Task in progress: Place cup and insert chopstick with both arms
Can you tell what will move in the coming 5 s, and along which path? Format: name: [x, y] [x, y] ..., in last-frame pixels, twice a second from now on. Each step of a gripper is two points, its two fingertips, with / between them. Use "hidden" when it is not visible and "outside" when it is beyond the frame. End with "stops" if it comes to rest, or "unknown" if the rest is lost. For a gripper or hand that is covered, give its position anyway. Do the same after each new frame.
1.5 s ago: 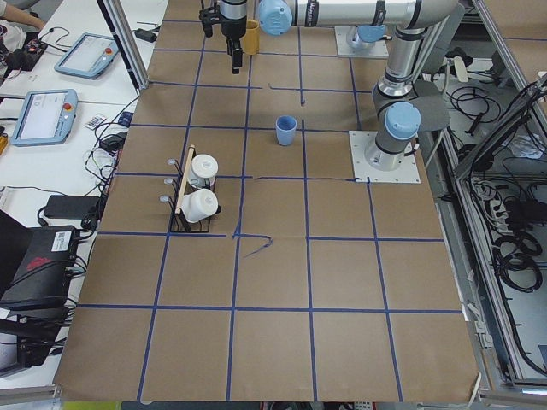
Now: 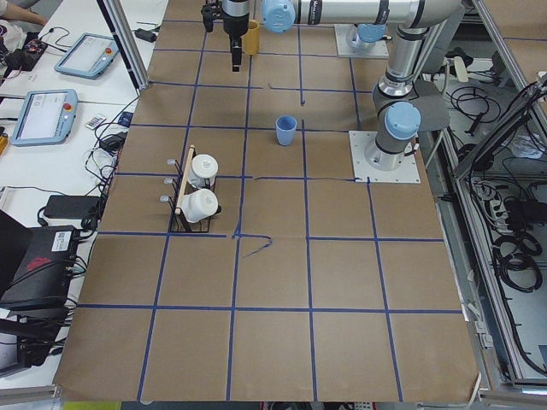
right gripper: [236, 71]/[238, 65] [238, 71]/[240, 65] [240, 70]/[242, 64] [248, 76]/[248, 70] [261, 88]/[260, 82] [274, 102]/[271, 96] [284, 122]/[281, 116] [288, 132]/[286, 125] stops

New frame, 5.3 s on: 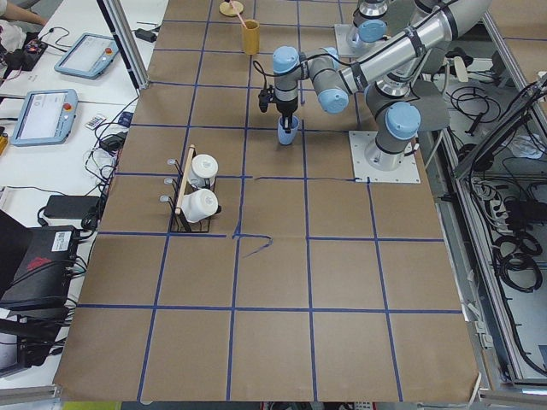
light blue cup: [288, 130] [273, 108] [258, 86] [251, 79] [248, 78] stops
pink chopstick: [242, 21] hidden hidden hidden hidden hidden hidden hidden hidden hidden [237, 48]
right gripper: [287, 132]/[286, 128] [273, 110]/[273, 106] [260, 87]/[259, 83] [254, 80]/[253, 76] [246, 76]/[246, 71] [236, 69]/[238, 64] [241, 82]/[242, 76] [245, 83]/[246, 77] [249, 79]/[249, 73] [250, 73]/[250, 67] [251, 71]/[252, 65]
left gripper: [228, 2]/[231, 1] outside outside outside outside outside outside outside outside outside [228, 24]/[231, 22]

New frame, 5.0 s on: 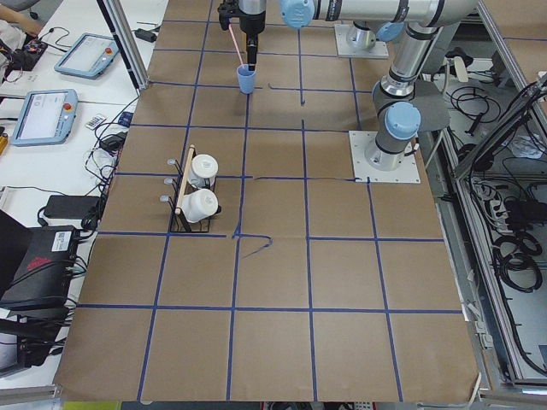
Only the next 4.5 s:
pink chopstick: [237, 48] [237, 54] [237, 60] [237, 66] stops

